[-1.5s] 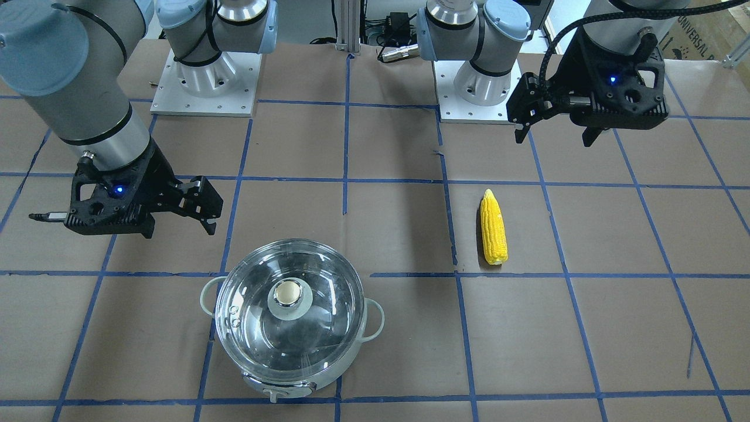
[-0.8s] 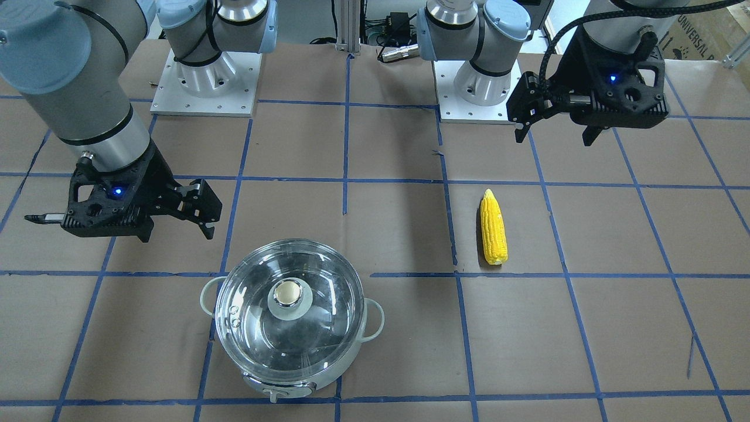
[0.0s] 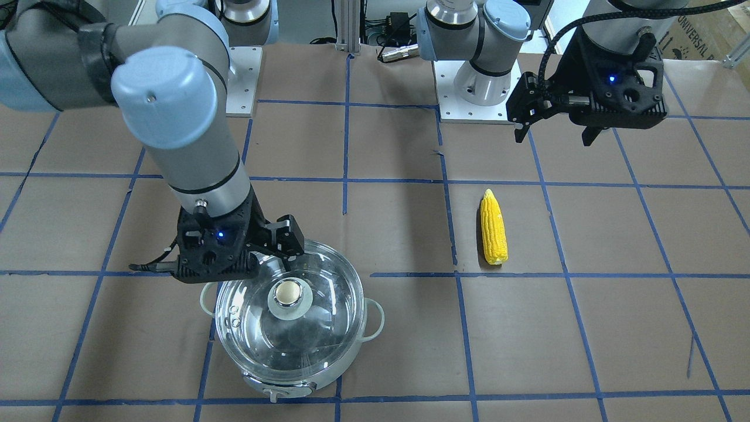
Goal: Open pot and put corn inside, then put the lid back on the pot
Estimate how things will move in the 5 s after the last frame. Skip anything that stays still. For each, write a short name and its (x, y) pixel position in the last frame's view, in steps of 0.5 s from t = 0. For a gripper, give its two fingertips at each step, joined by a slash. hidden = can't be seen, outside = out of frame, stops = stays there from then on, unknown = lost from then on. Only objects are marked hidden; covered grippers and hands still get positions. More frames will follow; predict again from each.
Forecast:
glass pot lid: (289, 307) (289, 307) (289, 307) (289, 307) (285, 301) (281, 294) (265, 283) (225, 261) (185, 240) (171, 233) (174, 238)
robot's left gripper: (580, 144)/(519, 140) (580, 144)/(519, 141) (580, 144)/(519, 141) (580, 143)/(519, 140) (580, 143)/(519, 140) (580, 142)/(519, 139) (582, 141)/(520, 138) (571, 164)/(514, 159) (552, 219)/(506, 212) (524, 236)/(485, 229) (507, 243)/(471, 236)
robot's right gripper: (284, 266)/(225, 271) (300, 298)/(245, 303) (310, 300)/(256, 306) (317, 302)/(262, 308) (310, 302)/(265, 307) (298, 291)/(268, 294) (281, 266)/(249, 269) (232, 239)/(198, 241) (185, 221)/(151, 222) (179, 220)/(147, 222) (183, 227)/(151, 228)

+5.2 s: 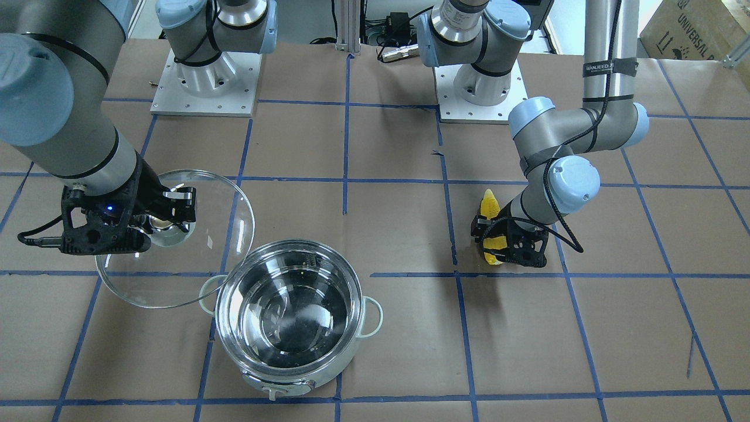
glass pot lid: (175, 239) (171, 239) (168, 238) (157, 238) (141, 239) (142, 239) (150, 238) (191, 257) (242, 282) (291, 306) (292, 306)
yellow corn cob: (493, 227) (473, 241) (453, 255) (403, 278) (330, 309) (296, 319) (283, 319) stops
robot's left gripper: (505, 244)/(473, 239) (500, 247)/(483, 244) (471, 267)/(457, 266) (408, 295)/(392, 293) (328, 327)/(311, 325) (317, 335)/(289, 331) (357, 336)/(299, 329) (480, 291)/(418, 281) (555, 182)/(495, 174) (553, 163)/(494, 156) (552, 154)/(494, 149)
robot's right gripper: (185, 227)/(154, 229) (187, 228)/(155, 229) (181, 226)/(149, 228) (163, 227)/(131, 228) (147, 227)/(115, 228) (145, 226)/(113, 227) (151, 226)/(119, 226) (227, 239)/(195, 239) (288, 281)/(256, 283) (305, 297)/(274, 299) (308, 297)/(278, 301)

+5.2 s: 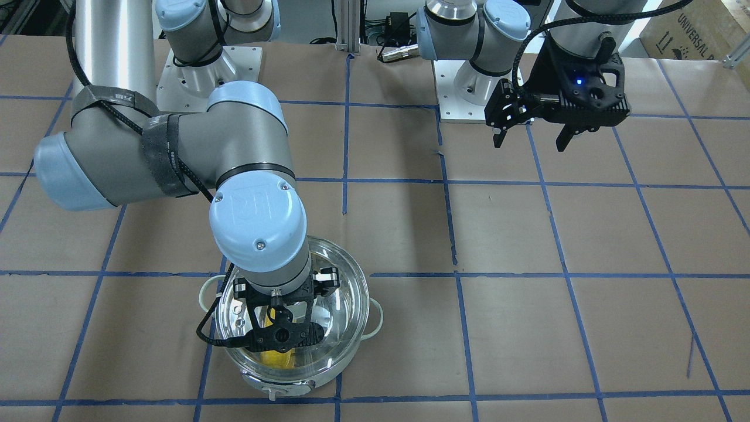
robot's left gripper: (554, 150)/(497, 147) (568, 153)/(511, 151) (568, 154)/(512, 152) (569, 152)/(512, 151) (567, 151)/(511, 149) (567, 150)/(510, 148) (566, 149)/(510, 147) (565, 149)/(509, 147) (564, 149)/(509, 148) (561, 150)/(505, 148) (558, 144)/(503, 142)
robot's right gripper: (308, 297)/(278, 300) (305, 298)/(276, 301) (305, 297)/(276, 300) (304, 296)/(275, 299) (301, 297)/(271, 300) (305, 299)/(262, 303) (271, 284)/(211, 290) (207, 238)/(148, 241) (197, 237)/(136, 239) stops

